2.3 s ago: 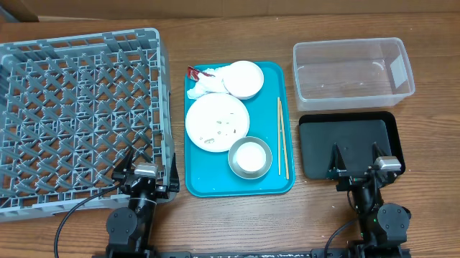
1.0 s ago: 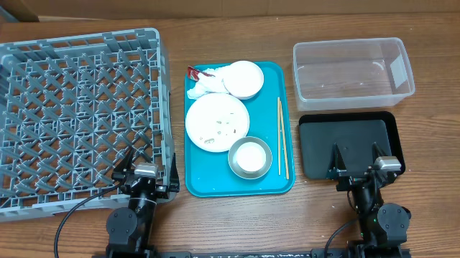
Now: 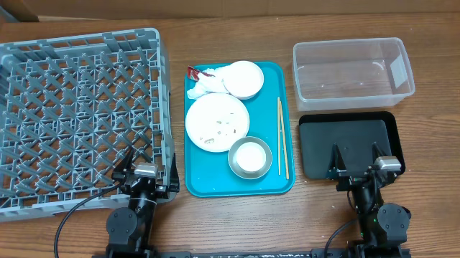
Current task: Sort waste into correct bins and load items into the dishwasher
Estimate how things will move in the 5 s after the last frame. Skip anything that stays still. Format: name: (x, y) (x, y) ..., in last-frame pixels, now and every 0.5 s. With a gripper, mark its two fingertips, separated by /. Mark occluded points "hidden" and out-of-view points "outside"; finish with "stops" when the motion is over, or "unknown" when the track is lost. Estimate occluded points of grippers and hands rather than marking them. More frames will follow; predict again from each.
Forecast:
robot's left gripper: (136, 149)/(174, 154) (136, 149)/(174, 154) (136, 149)/(174, 154) (136, 149)/(174, 154) (136, 149)/(174, 154) (136, 149)/(174, 154) (176, 148)/(206, 173) (179, 141)/(210, 173) (192, 106)/(219, 123) (200, 113)/(236, 126) (201, 79)/(223, 85)

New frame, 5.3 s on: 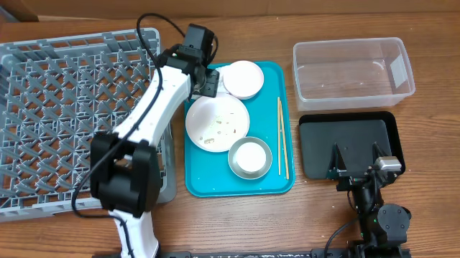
robot's left gripper: (188, 84)/(211, 87) (191, 87)/(213, 88) (193, 89)/(214, 90) (208, 87)/(239, 85) (239, 117)/(262, 119) (240, 135)/(264, 139) (218, 148)/(246, 152) (195, 145)/(231, 147) (165, 166)/(208, 170) (129, 179)/(174, 169) (78, 189)/(113, 156)

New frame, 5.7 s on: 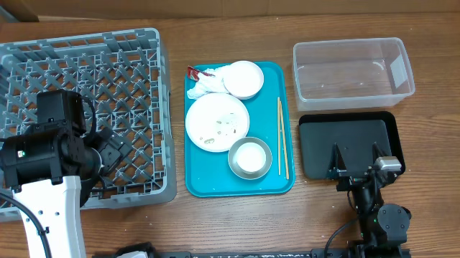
robot's right gripper: (336, 145)/(373, 144) (336, 145)/(373, 144) (336, 145)/(373, 144) (338, 143)/(371, 136) (362, 163)/(365, 138) (359, 152)/(359, 137) (354, 150)/(354, 137) (365, 151)/(372, 137) (330, 87)/(344, 79) (207, 66)/(244, 56) (182, 70)/(216, 58)

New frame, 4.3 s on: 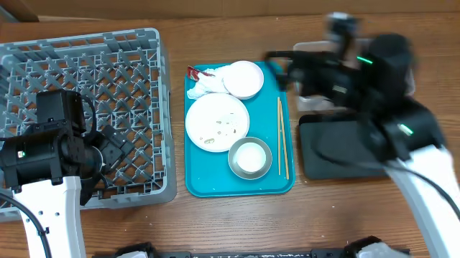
large white napkin: (206, 85) hidden hidden hidden hidden hidden (206, 84) (206, 83) (245, 59) (292, 43) (322, 57)
robot's right gripper: (262, 59)/(292, 57) (182, 64)/(218, 52) (187, 89)/(209, 76) (190, 92)/(206, 81) (193, 92)/(208, 82) (199, 90)/(210, 82) (205, 88)/(207, 86) (211, 86)/(211, 86) (214, 61)/(214, 61) (330, 39)/(330, 39) (316, 34)/(347, 50)

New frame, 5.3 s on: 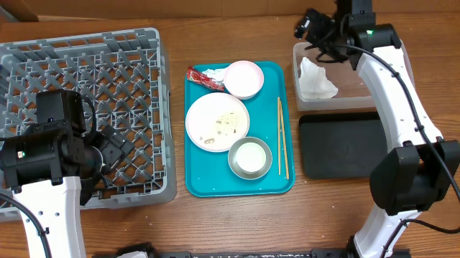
red wrapper: (204, 78) (204, 78) (204, 78) (204, 78) (204, 78) (205, 76) (207, 70) hidden hidden (346, 80) (345, 84)
small crumpled white tissue: (216, 75) (216, 75) hidden hidden hidden hidden hidden hidden (204, 83) stops
robot's right gripper: (291, 26)/(319, 42) (220, 45)/(244, 43) (198, 78)/(211, 72) (199, 82)/(212, 74) (200, 87)/(213, 79) (207, 82)/(208, 82) (207, 81)/(207, 81) (230, 48)/(230, 48) (345, 56)/(345, 56) (330, 41)/(349, 70) (235, 37)/(265, 42)

